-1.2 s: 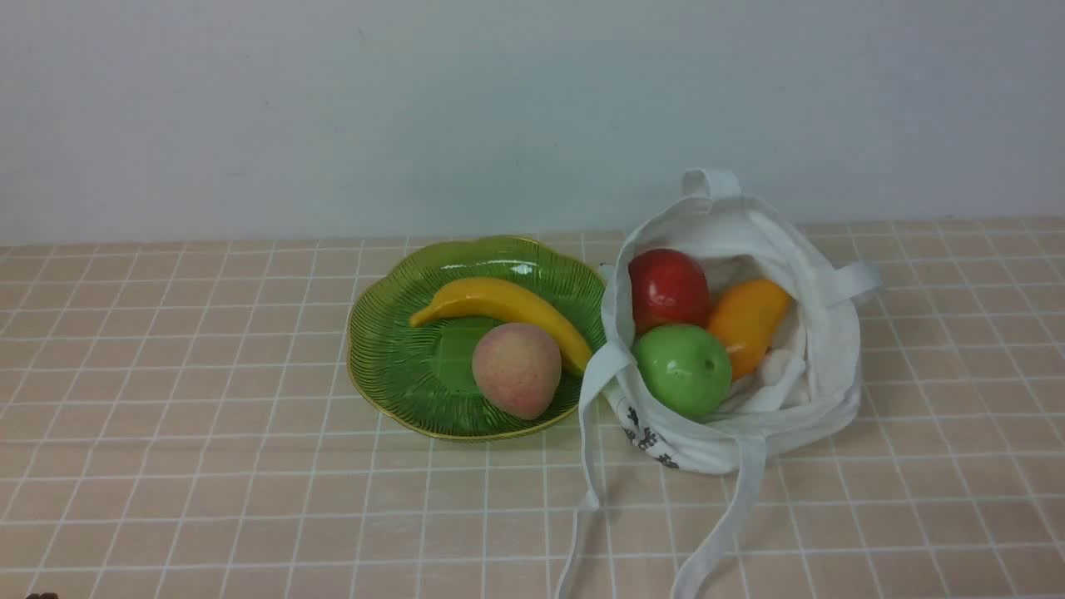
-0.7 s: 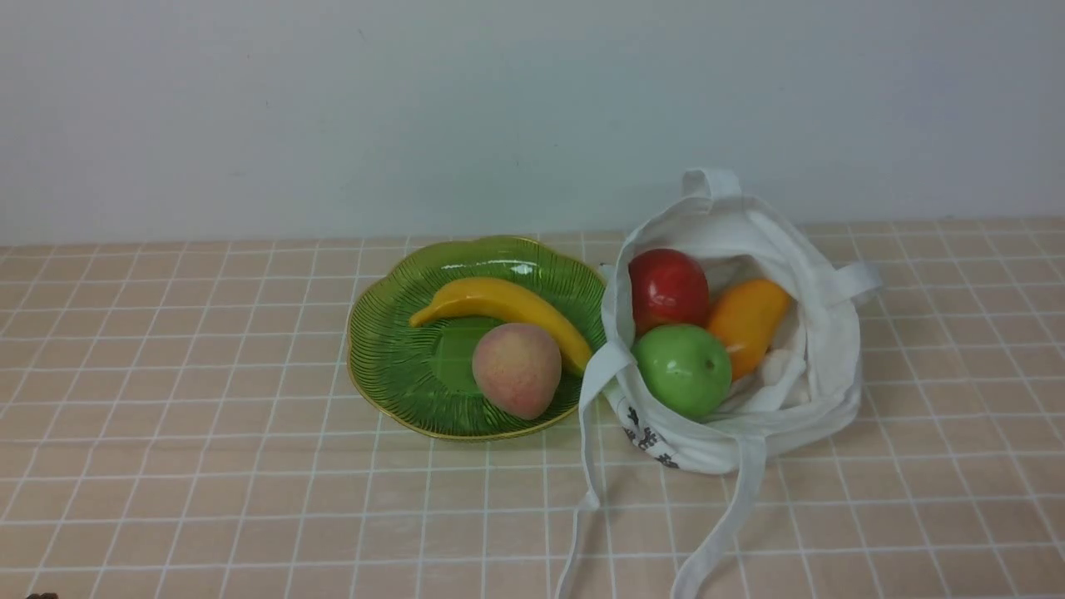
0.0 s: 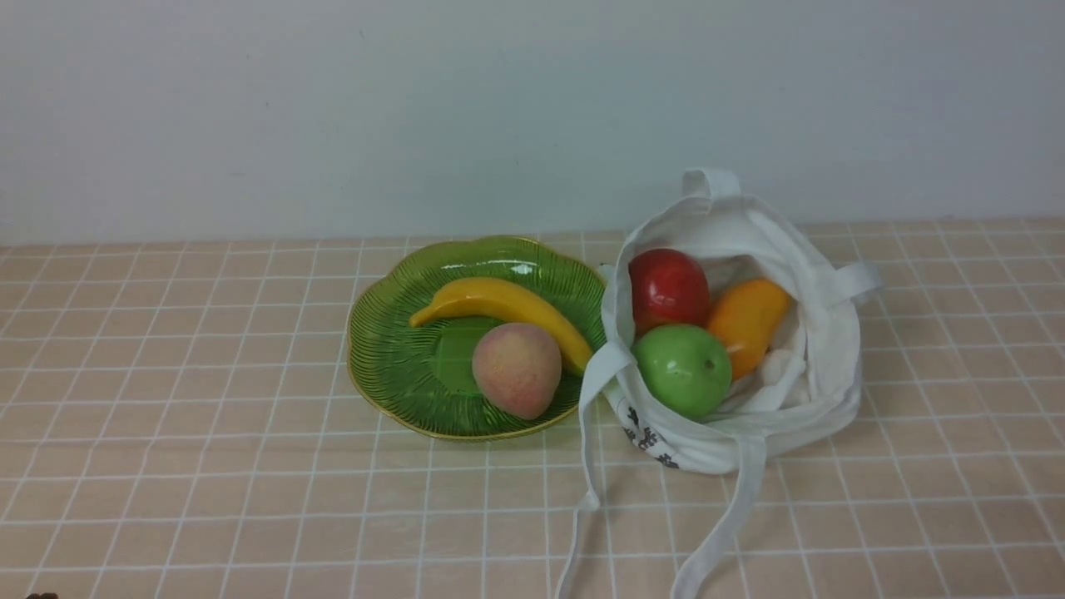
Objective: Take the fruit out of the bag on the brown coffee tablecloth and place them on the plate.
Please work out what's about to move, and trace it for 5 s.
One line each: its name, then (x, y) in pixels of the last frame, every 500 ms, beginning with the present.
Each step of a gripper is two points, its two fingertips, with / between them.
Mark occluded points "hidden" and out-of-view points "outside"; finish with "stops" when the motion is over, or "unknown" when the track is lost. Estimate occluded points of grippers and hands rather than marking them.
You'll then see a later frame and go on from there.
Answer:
green apple: (682, 371) (682, 371) (682, 371) (682, 371) (682, 371) (682, 371) (677, 373) (672, 373) (699, 345) (599, 225) (526, 246)
robot's right gripper: outside outside outside outside (803, 505)/(835, 496) (707, 349)/(773, 342) (668, 359)/(730, 363) (663, 358)/(719, 362) (675, 346)/(730, 342) (646, 151)/(698, 165) (482, 250)/(542, 228)

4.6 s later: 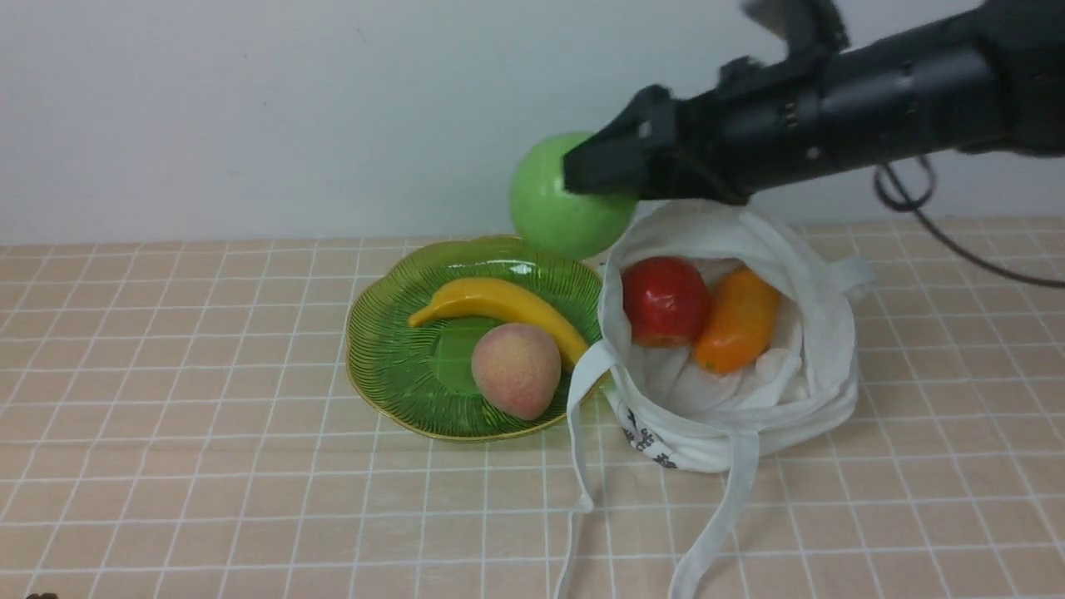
green apple: (572, 196) (514, 259) (442, 300) (397, 320) stops
robot's right gripper: (565, 176)/(619, 181) (486, 261)/(545, 239) (484, 270)/(555, 242) (634, 191)/(654, 184) (959, 248)/(959, 248) outside outside outside outside outside outside

